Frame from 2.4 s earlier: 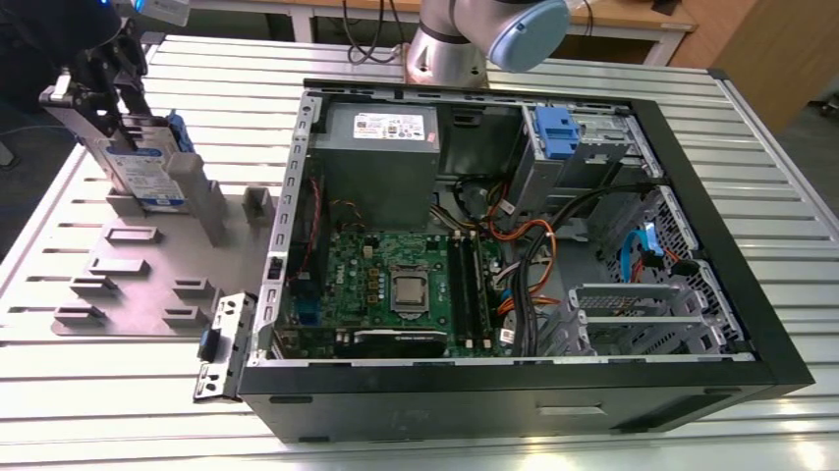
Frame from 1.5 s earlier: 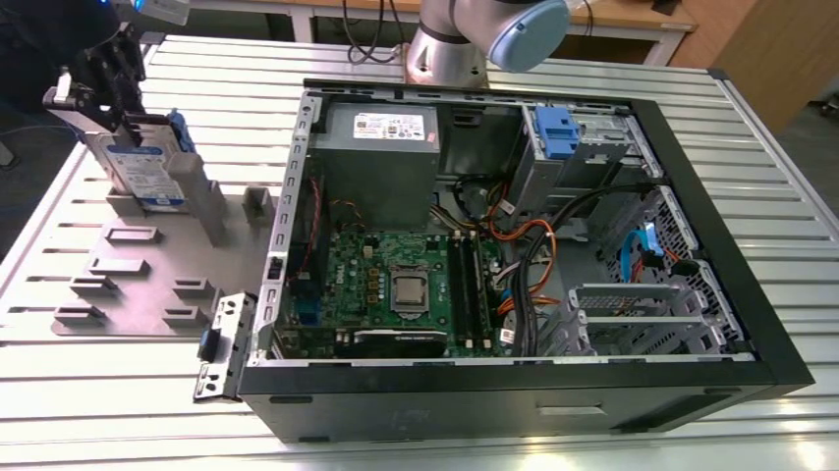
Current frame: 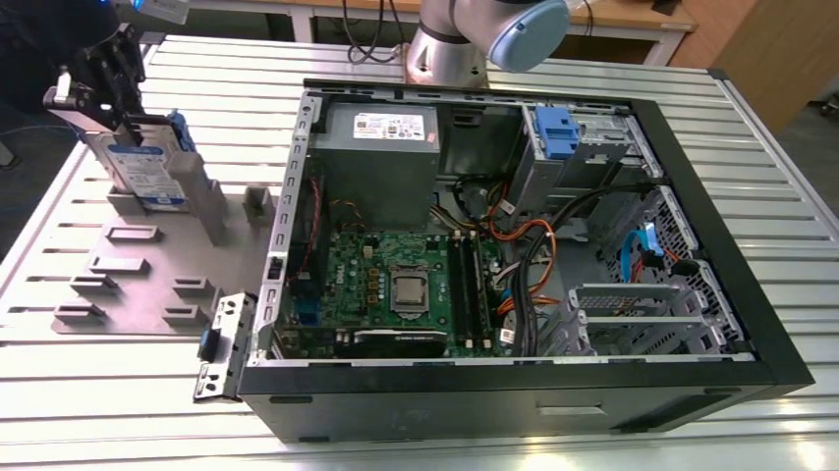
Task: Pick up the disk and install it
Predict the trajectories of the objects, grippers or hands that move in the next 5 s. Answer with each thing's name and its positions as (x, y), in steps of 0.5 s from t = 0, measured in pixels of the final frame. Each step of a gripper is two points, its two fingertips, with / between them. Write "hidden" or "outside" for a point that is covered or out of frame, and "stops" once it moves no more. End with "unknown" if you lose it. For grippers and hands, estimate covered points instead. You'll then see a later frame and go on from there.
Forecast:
hard disk in blue caddy: (149, 166) (149, 166) (149, 166) (148, 166) (148, 166) (146, 162) (143, 158) (139, 152) stops
gripper: (145, 132)/(136, 148) (144, 133)/(136, 149) (143, 135)/(135, 151) (143, 135)/(135, 151) (143, 135)/(135, 151) (142, 134)/(134, 149) (139, 127)/(130, 144) (134, 119)/(125, 136) stops

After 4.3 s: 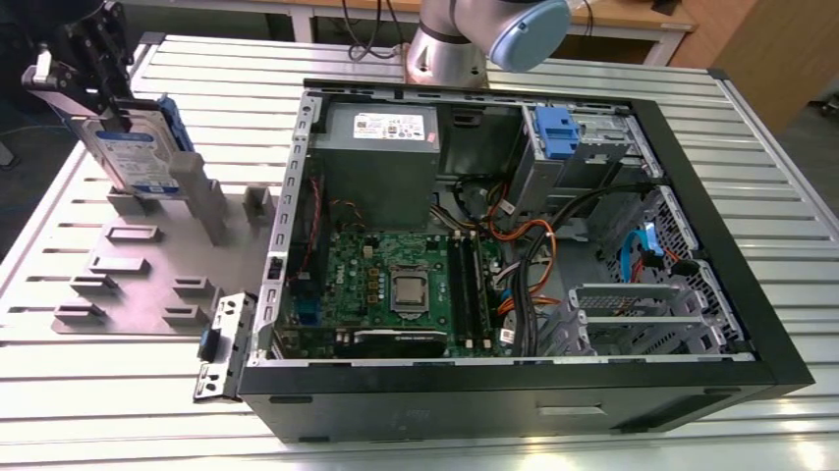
hard disk in blue caddy: (138, 150) (138, 150) (136, 145) (129, 134) (121, 118) (112, 103) (104, 89) (98, 78) (93, 68) (90, 64) (89, 61)
gripper: (134, 118)/(125, 135) (134, 118)/(125, 134) (131, 114)/(122, 130) (124, 101)/(114, 117) (114, 82)/(103, 98) (103, 62)/(92, 79) (94, 46)/(82, 62) (87, 32)/(74, 48) (80, 20)/(67, 36) (78, 15)/(64, 31) (76, 12)/(62, 28)

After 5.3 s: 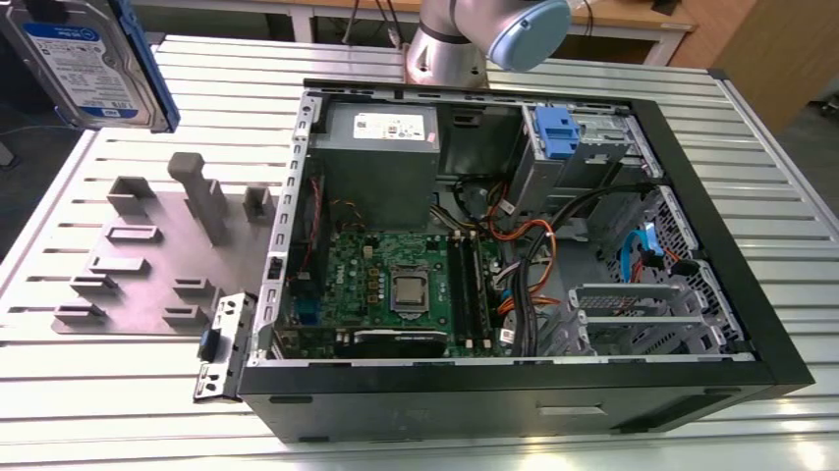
hard disk in blue caddy: (89, 60) (88, 57) (85, 52) (81, 46) (82, 44) (83, 42) (85, 40) (87, 37) (88, 35) stops
gripper: (76, 12)/(62, 28) (75, 11)/(62, 27) (70, 1)/(56, 16) outside/(50, 7) outside/(51, 5) outside/(52, 3) outside outside outside outside outside

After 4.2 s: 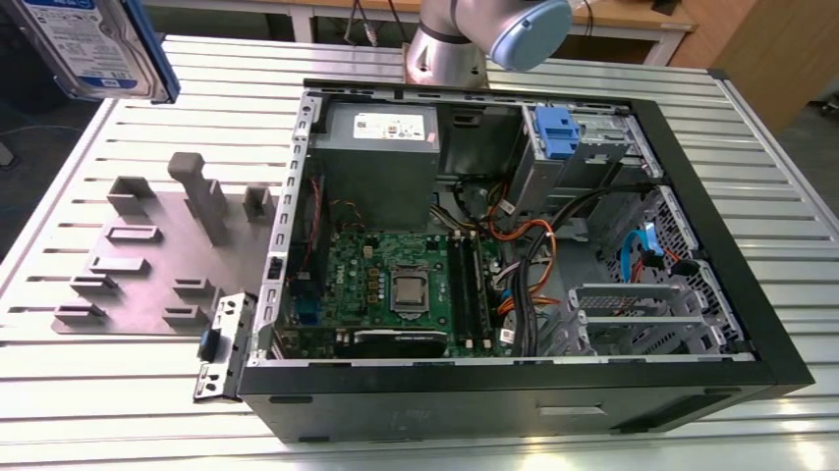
hard disk in blue caddy: (89, 34) (90, 32) (91, 30) (92, 28) (93, 26) (97, 26) (100, 26) (104, 26) (106, 26) (113, 26) (124, 26)

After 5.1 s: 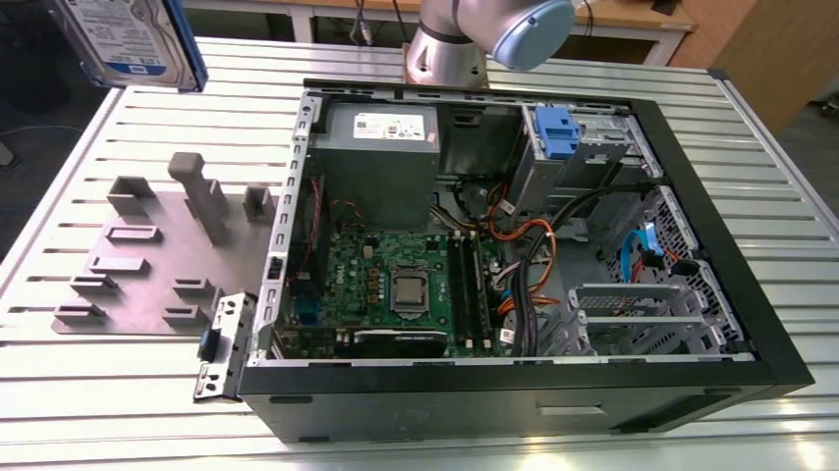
hard disk in blue caddy: (126, 26) (136, 27) (147, 27) (157, 27) (157, 27) (159, 27) (163, 27) (166, 27) (169, 27) (172, 27) (178, 27)

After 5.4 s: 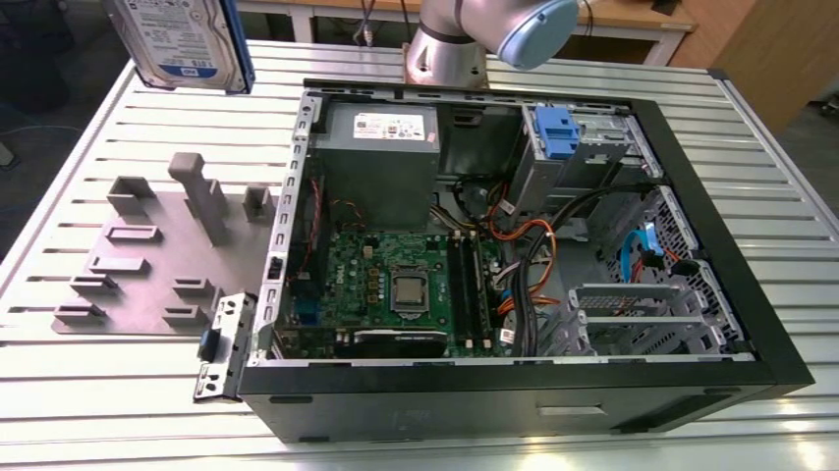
hard disk in blue caddy: (182, 27) (190, 27) (197, 27) (205, 27) (212, 27) (217, 27) stops

